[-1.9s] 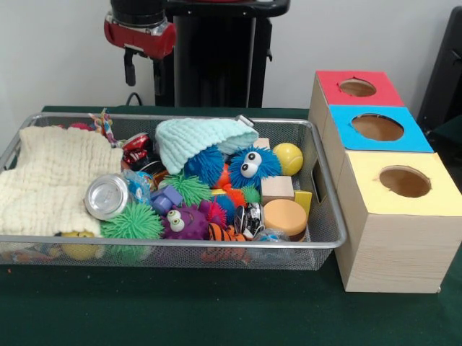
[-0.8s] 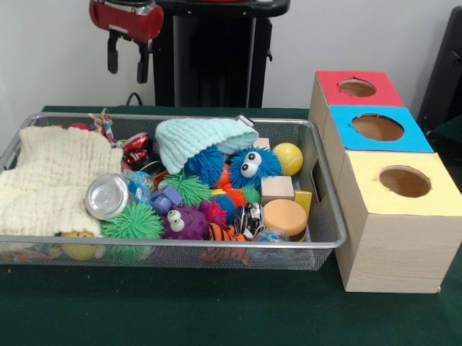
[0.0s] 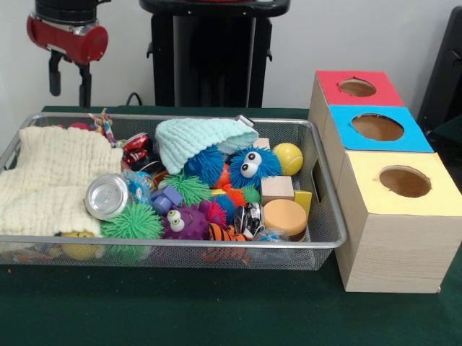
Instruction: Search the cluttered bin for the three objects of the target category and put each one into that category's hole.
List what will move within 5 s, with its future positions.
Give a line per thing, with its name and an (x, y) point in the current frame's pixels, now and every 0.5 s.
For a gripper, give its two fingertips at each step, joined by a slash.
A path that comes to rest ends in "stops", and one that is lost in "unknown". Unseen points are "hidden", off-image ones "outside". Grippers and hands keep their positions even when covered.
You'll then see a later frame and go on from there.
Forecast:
gripper: (68, 105)/(45, 96) (58, 109)/(35, 100) (72, 127)/(48, 117) (96, 150)/(71, 141) (108, 156)/(83, 147) (122, 159)/(97, 149) (128, 166)/(103, 157) (124, 181)/(100, 171) (135, 195)/(110, 184) stops

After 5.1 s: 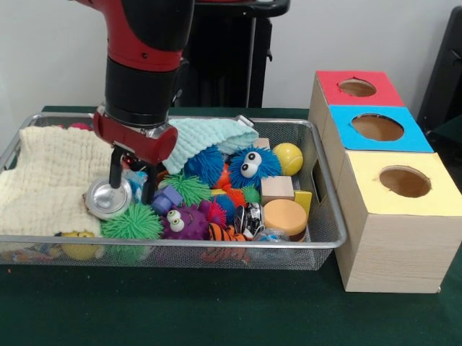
gripper: (134, 199)/(110, 187) (116, 188)/(91, 174) (103, 168)/(78, 154) (106, 160)/(81, 146) (113, 173)/(88, 159) (160, 201)/(134, 186) (181, 204)/(154, 190) (143, 195)/(121, 182) (133, 187)/(112, 174) (163, 190)/(140, 178) (171, 193)/(147, 182)

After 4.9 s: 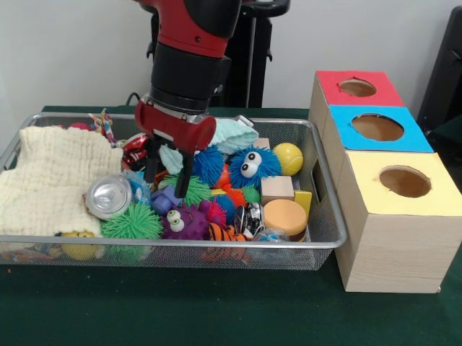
gripper: (169, 192)/(146, 181) (170, 195)/(146, 185) (172, 189)/(149, 179) (171, 178)/(148, 169) (157, 171)/(135, 164) (164, 175)/(142, 169) (163, 178)/(141, 171) (156, 177)/(134, 170) (133, 176)/(112, 170) (141, 179)/(120, 173) (152, 180)/(130, 175)

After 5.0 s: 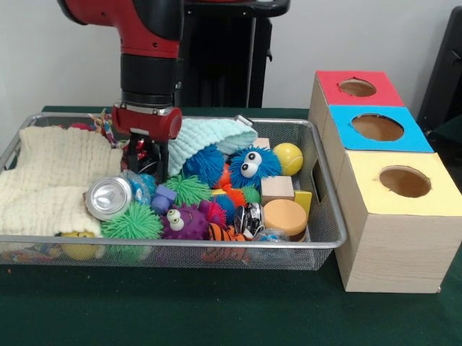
gripper: (154, 180)/(131, 175) (152, 180)/(130, 175) (150, 180)/(128, 174) (149, 179)/(127, 174) (149, 179)/(126, 174) (149, 179)/(127, 174) (149, 179)/(127, 174) (134, 182)/(113, 177) (130, 184)/(110, 180) (135, 185)/(114, 180) (152, 185)/(130, 181)

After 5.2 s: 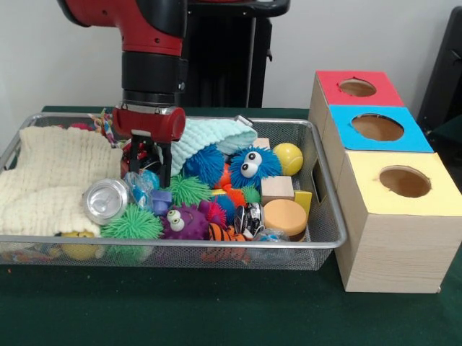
gripper: (156, 185)/(133, 181) (156, 185)/(133, 181) (153, 185)/(130, 180) (153, 185)/(130, 180) (152, 185)/(129, 180) (153, 185)/(131, 181) (154, 172)/(131, 167) (158, 159)/(136, 155) (150, 159)/(128, 154) (135, 164)/(116, 158) (139, 168)/(120, 162)

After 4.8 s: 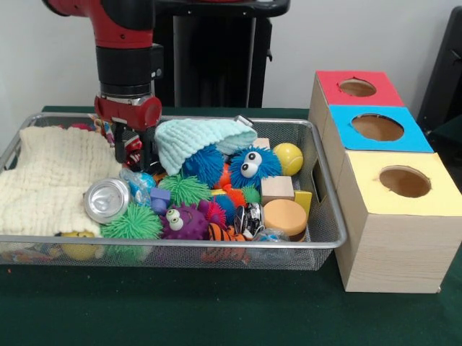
gripper: (138, 167)/(119, 162) (141, 167)/(122, 162) (146, 156)/(125, 154) (156, 133)/(133, 133) (161, 136)/(136, 137) (155, 143)/(129, 145) (168, 147)/(141, 151) (188, 153)/(160, 159) (191, 160)/(163, 168) (200, 164)/(172, 175) (201, 165)/(173, 175)

